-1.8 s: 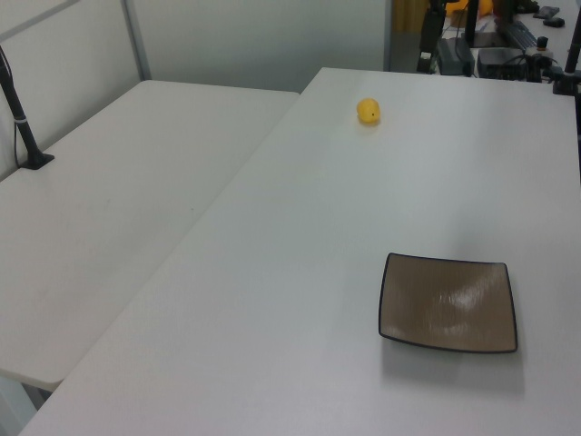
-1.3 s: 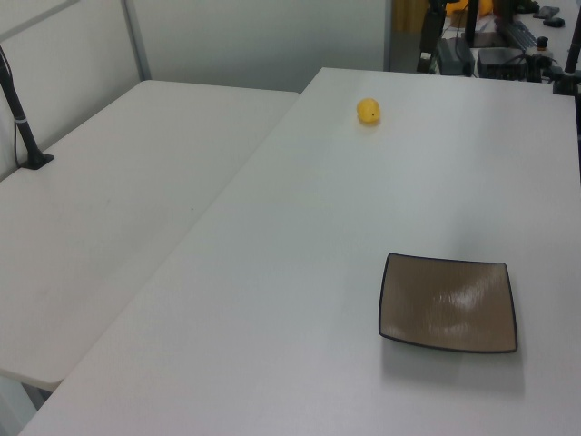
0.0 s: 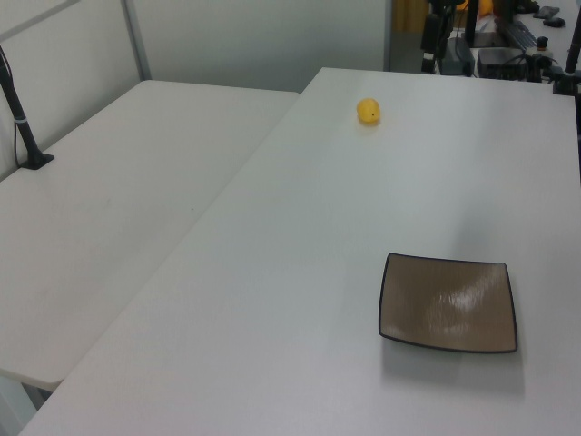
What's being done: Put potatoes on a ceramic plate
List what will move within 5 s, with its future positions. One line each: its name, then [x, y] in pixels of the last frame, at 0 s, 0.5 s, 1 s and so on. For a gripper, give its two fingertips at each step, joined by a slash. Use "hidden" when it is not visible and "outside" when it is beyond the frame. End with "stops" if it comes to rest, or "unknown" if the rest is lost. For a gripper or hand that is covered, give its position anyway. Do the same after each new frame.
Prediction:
yellow potato: [369, 112] [369, 112] [369, 112] [369, 112] [369, 112] [369, 112] [370, 111] [370, 109] [366, 90] [368, 74] [373, 62]
gripper: [438, 59]/[428, 72] [435, 45]/[411, 56] [401, 40]/[371, 43] [386, 62]/[356, 62] [383, 86]/[355, 87] [386, 105]/[359, 107] [384, 109]/[358, 111] [378, 111]/[361, 113] [375, 93]/[358, 96] [370, 68]/[352, 71] [381, 60]/[365, 66]

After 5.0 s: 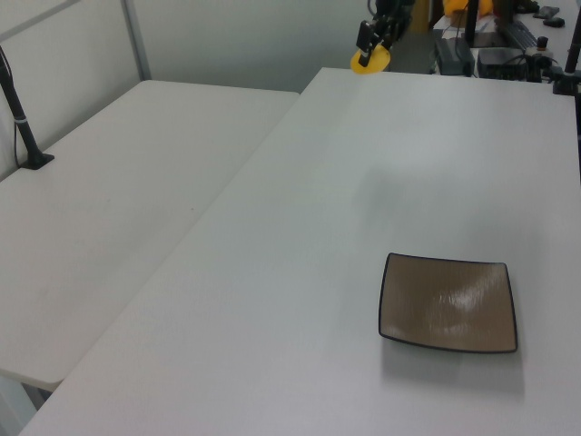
yellow potato: [370, 60] [406, 86] [436, 152] [444, 223] [443, 277] [448, 296] [449, 302] stops
gripper: [380, 60]/[363, 66] [412, 85]/[406, 92] [435, 146]/[440, 155] [442, 216]/[450, 229] [439, 270]/[446, 291] [447, 280]/[452, 305] [438, 245]/[441, 277] [419, 132]/[407, 153] [443, 71]/[425, 87] [455, 52]/[448, 65] [448, 60]/[443, 75]

